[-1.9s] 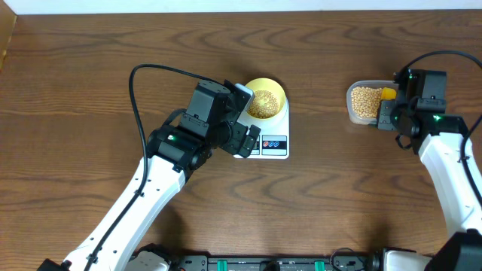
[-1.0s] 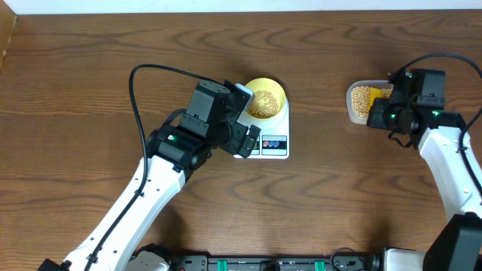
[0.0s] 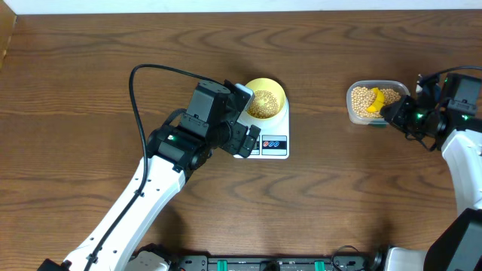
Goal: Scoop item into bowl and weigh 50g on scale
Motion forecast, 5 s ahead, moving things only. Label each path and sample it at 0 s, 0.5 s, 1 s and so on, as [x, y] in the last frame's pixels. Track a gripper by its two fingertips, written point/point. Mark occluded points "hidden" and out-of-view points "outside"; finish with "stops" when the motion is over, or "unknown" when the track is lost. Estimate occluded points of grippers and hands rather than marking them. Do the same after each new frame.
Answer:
yellow scoop: [377, 102] [378, 101] [380, 100] [385, 99] [383, 94] [376, 90] [350, 86] [313, 76] [292, 78] [275, 80] [269, 81]
robot's right gripper: [384, 109]/[384, 109] [387, 108]/[387, 108] [390, 109]/[390, 109] [401, 109]/[401, 109] [403, 106]/[403, 106] [399, 103]/[399, 103] [369, 98]/[369, 98] [335, 87]/[335, 87] [309, 88]/[309, 88] [292, 92]/[292, 92] [288, 93]/[288, 93]

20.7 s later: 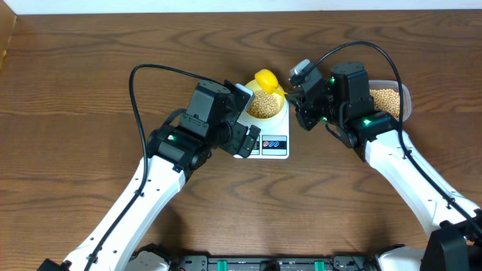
yellow scoop: [269, 82] [283, 76] [339, 67] [365, 75] [372, 81] [375, 85] [375, 90] [373, 97] [369, 97] [368, 96] [372, 95]
robot's right gripper: [287, 96]/[287, 96] [296, 89]/[296, 89] [352, 84]/[352, 84] [370, 92]/[370, 92] [375, 97]/[375, 97] [374, 105]/[374, 105] [376, 108]/[376, 108] [374, 114]/[374, 114] [366, 116]/[366, 116] [370, 114]/[370, 114] [373, 111]/[373, 111]

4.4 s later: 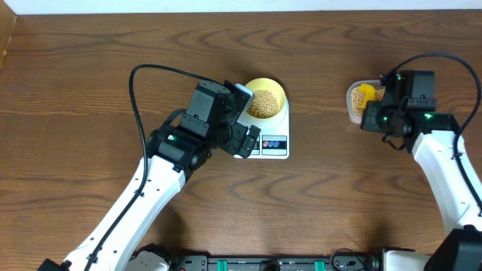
yellow scoop: [367, 96] [371, 96] [375, 95] [379, 94] [365, 80] [347, 69] [318, 71] [289, 74] [282, 77] [274, 81] [268, 84]
robot's right gripper: [368, 114]/[368, 114] [374, 111]/[374, 111] [376, 112]/[376, 112] [384, 110]/[384, 110] [378, 97]/[378, 97] [357, 87]/[357, 87] [324, 85]/[324, 85] [307, 92]/[307, 92] [293, 98]/[293, 98] [288, 100]/[288, 100] [288, 100]/[288, 100]

